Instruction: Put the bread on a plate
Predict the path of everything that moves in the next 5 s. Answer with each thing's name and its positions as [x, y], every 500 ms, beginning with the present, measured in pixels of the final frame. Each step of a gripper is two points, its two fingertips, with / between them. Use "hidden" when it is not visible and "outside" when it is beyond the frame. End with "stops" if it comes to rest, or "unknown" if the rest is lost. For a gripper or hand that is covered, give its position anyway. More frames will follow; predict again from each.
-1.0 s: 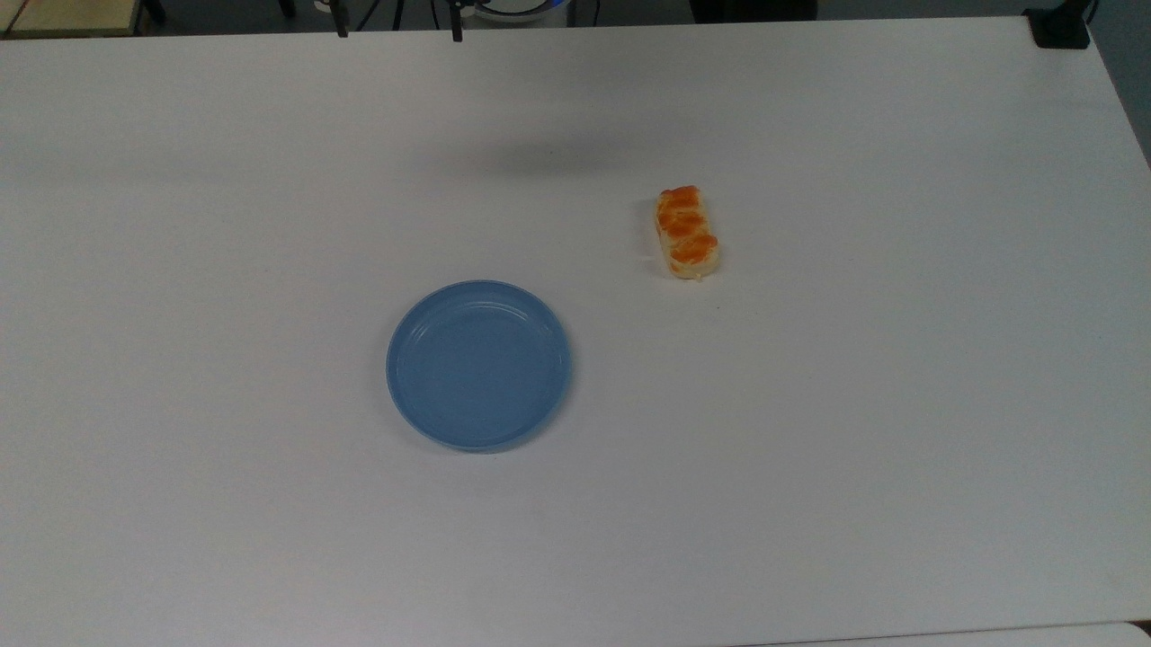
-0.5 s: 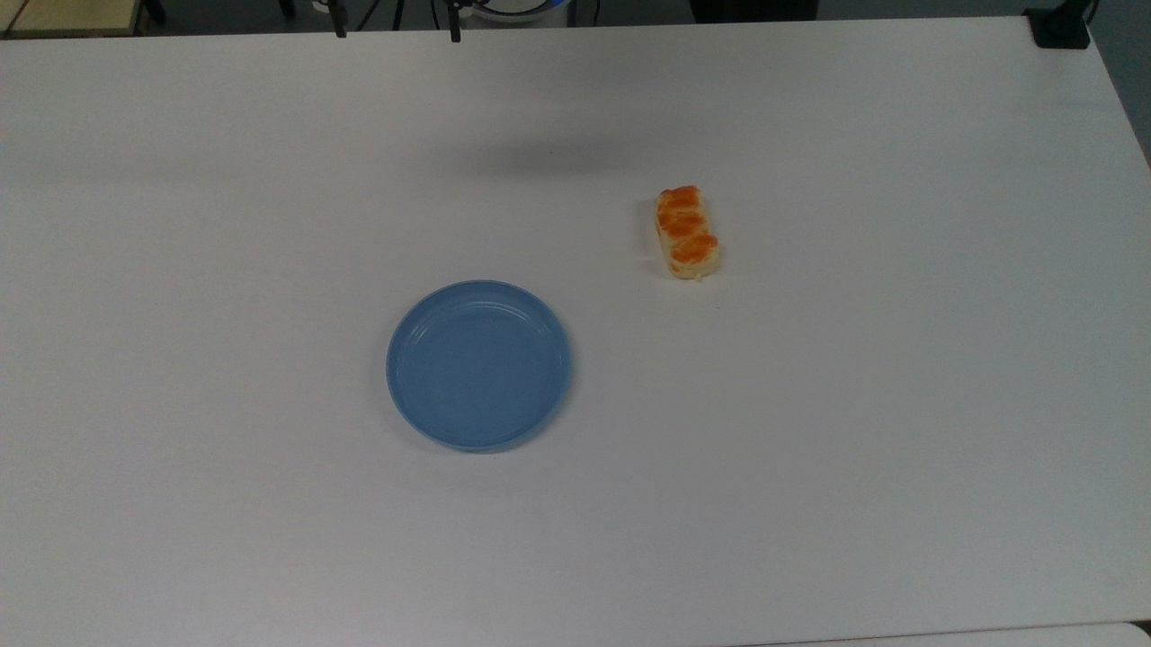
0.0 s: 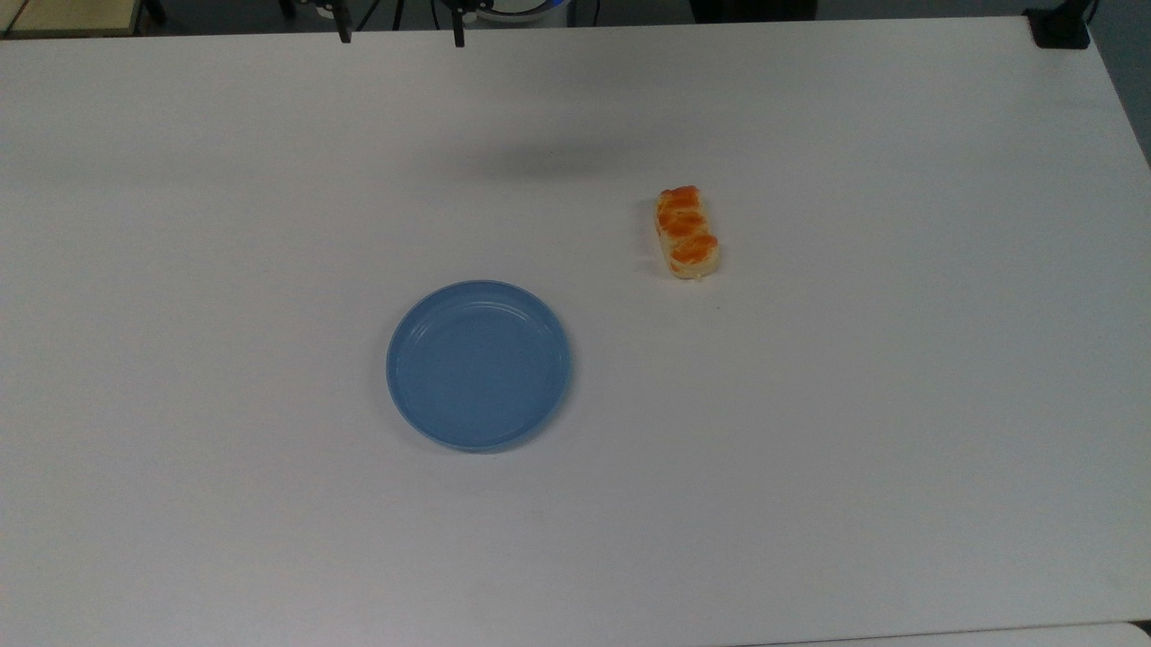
golden bread roll: [687, 232] [687, 232] [687, 232] [687, 232] [687, 232] [692, 235] [567, 266] [466, 331] [471, 366] [483, 375] [484, 376]
gripper: [352, 36]/[453, 39] [458, 101]/[554, 91] [602, 170]/[685, 153] [652, 234]/[721, 215] [655, 243]/[719, 226] [673, 243]/[698, 236] [543, 267]/[582, 260] [440, 330]/[482, 326] [446, 369]/[496, 363] [444, 366]/[525, 359] [415, 223]/[509, 222]

